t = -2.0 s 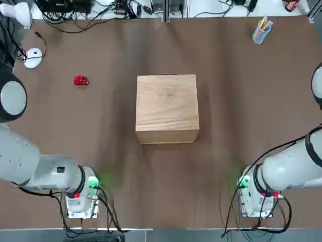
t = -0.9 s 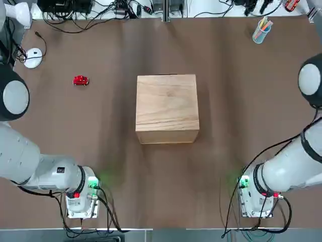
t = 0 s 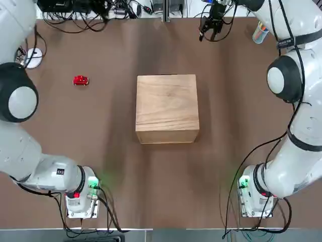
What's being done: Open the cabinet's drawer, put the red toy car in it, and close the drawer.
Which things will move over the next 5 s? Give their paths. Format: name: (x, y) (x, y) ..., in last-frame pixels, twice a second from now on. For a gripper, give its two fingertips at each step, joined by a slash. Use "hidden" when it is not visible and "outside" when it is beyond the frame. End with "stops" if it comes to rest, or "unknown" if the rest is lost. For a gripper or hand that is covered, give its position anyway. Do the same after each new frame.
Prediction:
left gripper: (104, 21)/(107, 20) (133, 49)/(135, 48) (143, 60)/(145, 60) (146, 66)/(148, 66) (148, 72)/(150, 72) (148, 74)/(150, 74) (148, 76)/(150, 76) stops
right gripper: (200, 41)/(211, 41) (192, 41)/(198, 46) (188, 48)/(191, 54) (184, 54)/(186, 62) (180, 60)/(183, 68) (179, 66)/(182, 72) (177, 71)/(182, 76) stops

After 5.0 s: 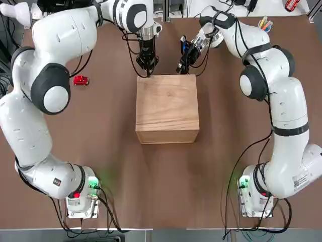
wooden drawer with black handle: (167, 103) (167, 103) (167, 103) (167, 103) (167, 103) (167, 103) (167, 102) (167, 101) (167, 98) (167, 96) (167, 93)
right gripper: (177, 71)/(181, 77) (176, 73)/(179, 77) (176, 73)/(179, 77) (176, 73)/(178, 76) (176, 73)/(178, 76) (176, 73)/(178, 76) (176, 72)/(178, 75) (176, 71)/(178, 73) (176, 69)/(178, 71) (176, 66)/(178, 68) (176, 63)/(178, 66)

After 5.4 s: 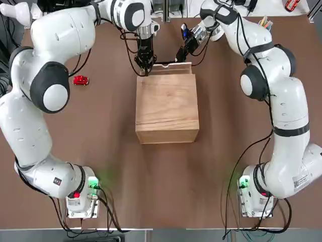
wooden drawer with black handle: (167, 91) (167, 88) (167, 85) (166, 83) (166, 81) stops
left gripper: (145, 76)/(147, 76) (145, 76)/(147, 76) (145, 76)/(147, 76) (145, 76)/(147, 76) (145, 76)/(147, 76) (145, 76)/(147, 76) (145, 76)/(147, 76) (145, 76)/(147, 76) (145, 71)/(147, 71) (132, 52)/(134, 52) (103, 38)/(105, 37)
right gripper: (176, 61)/(178, 64) (175, 58)/(177, 60) (175, 54)/(177, 57) (175, 53)/(177, 55) (174, 51)/(176, 54) (173, 50)/(176, 53) (171, 49)/(175, 53) (172, 44)/(176, 52) (180, 39)/(185, 48) (201, 32)/(208, 41) (223, 29)/(233, 34)

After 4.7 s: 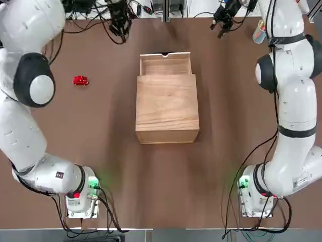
red toy car: (81, 81) (81, 81) (81, 81) (81, 81) (81, 81) (81, 81) (81, 79) (84, 69) (102, 52) (128, 48) (144, 53)
left gripper: (123, 41)/(125, 41) (90, 36)/(92, 35) (70, 57)/(72, 56) (69, 73)/(73, 67) (72, 84)/(78, 73) (75, 87)/(81, 76) (78, 86)/(83, 76) (82, 75)/(87, 66) (101, 58)/(105, 49) (126, 55)/(130, 45) (142, 60)/(145, 51)
right gripper: (211, 29)/(219, 37) (230, 30)/(242, 32) (247, 21)/(261, 22) (254, 15)/(268, 14) (260, 10)/(275, 9) (265, 8)/(282, 9) (270, 7)/(288, 9) (275, 5)/(294, 7) stops

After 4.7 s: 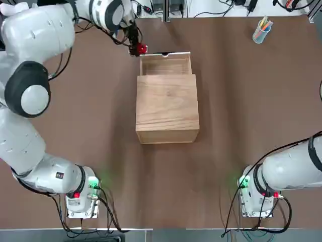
red toy car: (139, 49) (147, 56) (155, 64) (158, 69) stops
left gripper: (137, 56)/(140, 46) (146, 62)/(148, 53) (154, 69)/(156, 60) (158, 73)/(159, 65) (155, 73)/(157, 65) (144, 58)/(147, 47) (133, 44)/(138, 29) (115, 36)/(124, 22) (94, 29)/(107, 16) (74, 23)/(89, 13) (54, 17)/(71, 10)
right gripper: (274, 5)/(293, 8) (273, 5)/(292, 8) (272, 5)/(291, 8) (271, 6)/(290, 8) (269, 6)/(288, 8) (258, 11)/(276, 11) (247, 15)/(264, 14) (227, 22)/(242, 23) (203, 27)/(215, 30) (191, 35)/(200, 38) (184, 46)/(187, 47)

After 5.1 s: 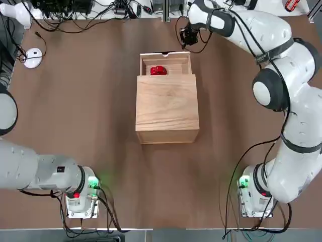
wooden drawer with black handle: (166, 80) (166, 81) (167, 81) (167, 82) (167, 84) (167, 85) (167, 88) (167, 92) (167, 95) (167, 98) (167, 102)
right gripper: (182, 48)/(184, 49) (183, 50)/(185, 50) (183, 51)/(185, 52) (184, 53)/(186, 54) (183, 55)/(185, 55) (182, 57)/(184, 57) (182, 60)/(184, 60) (181, 63)/(183, 63) (180, 66)/(182, 67) (180, 69)/(182, 69) (181, 73)/(183, 73)

